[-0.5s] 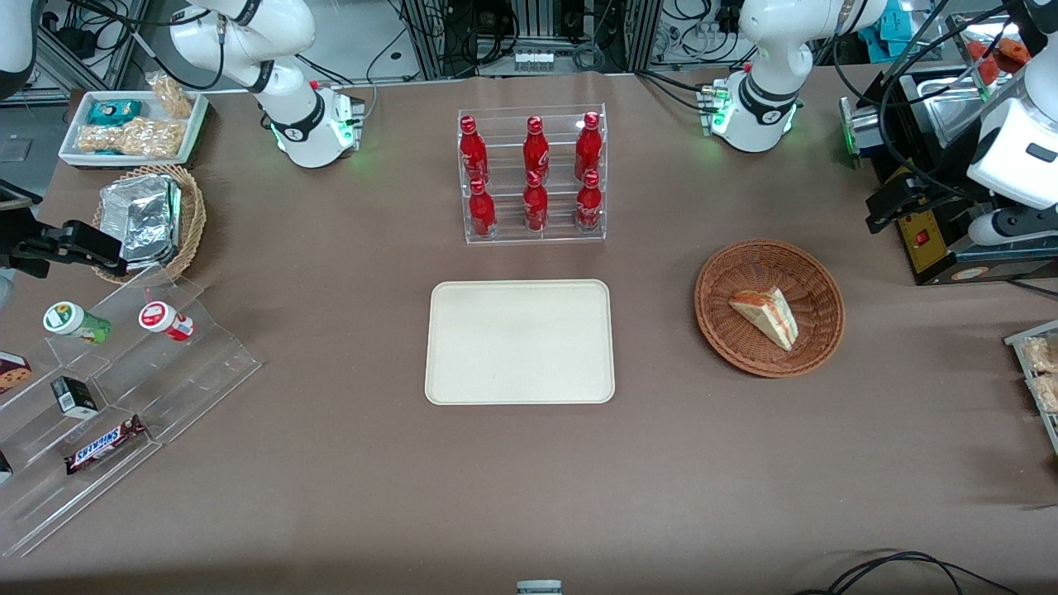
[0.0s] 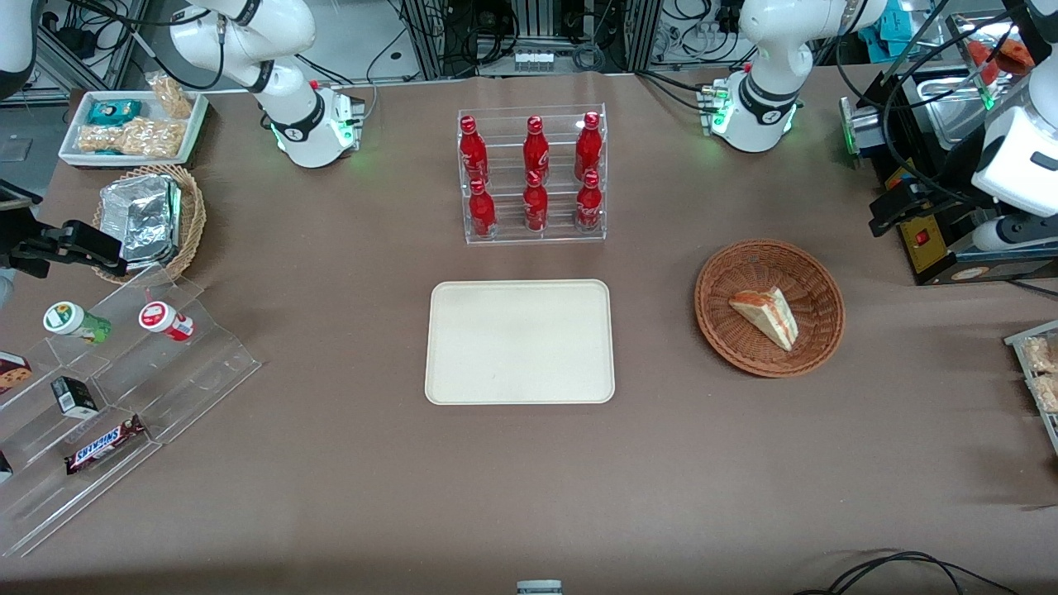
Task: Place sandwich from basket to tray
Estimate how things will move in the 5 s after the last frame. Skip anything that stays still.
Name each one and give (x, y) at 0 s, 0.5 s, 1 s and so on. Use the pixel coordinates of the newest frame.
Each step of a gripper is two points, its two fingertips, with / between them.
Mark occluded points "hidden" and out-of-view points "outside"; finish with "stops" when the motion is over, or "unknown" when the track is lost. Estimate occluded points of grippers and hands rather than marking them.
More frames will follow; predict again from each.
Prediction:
triangular sandwich: (767, 316) (767, 316) (767, 316) (767, 316) (767, 316) (767, 316) (769, 313) (772, 309) (775, 304) (685, 290) (576, 305)
gripper: (875, 231)/(942, 218) (865, 253)/(924, 231) (853, 276)/(903, 250) (819, 286)/(859, 256) (793, 310)/(824, 278) (766, 325)/(795, 295) (757, 326)/(785, 295) (753, 321)/(771, 300) (769, 295)/(777, 289) (680, 257)/(688, 255) (566, 269)/(574, 269)

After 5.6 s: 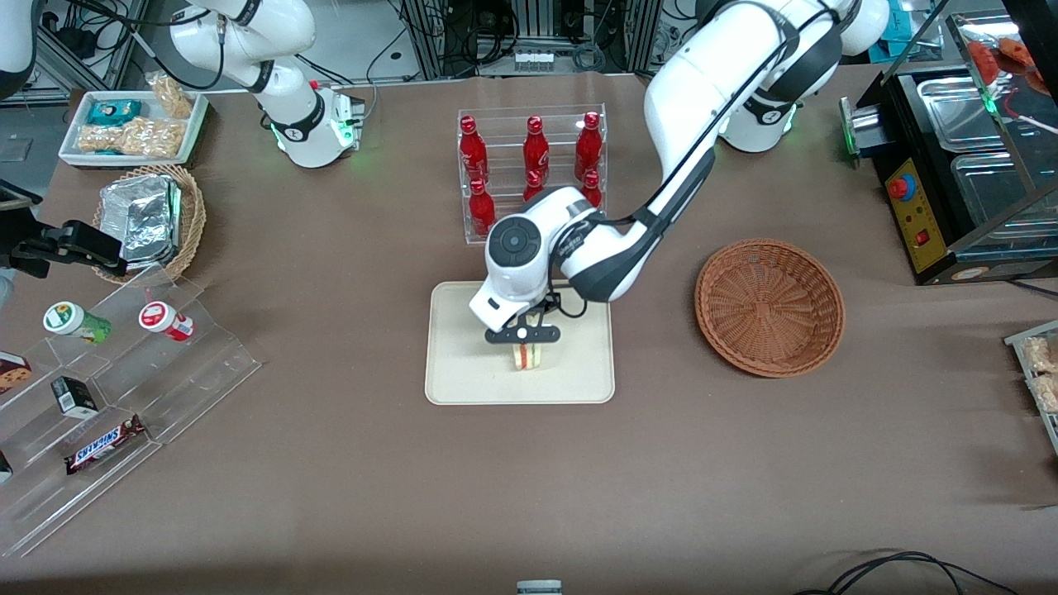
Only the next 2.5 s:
gripper: (521, 314)/(532, 314) (508, 328)/(545, 326) (588, 293)/(644, 283) (786, 221)/(851, 205) (891, 190)/(962, 172) (890, 187)/(959, 173)

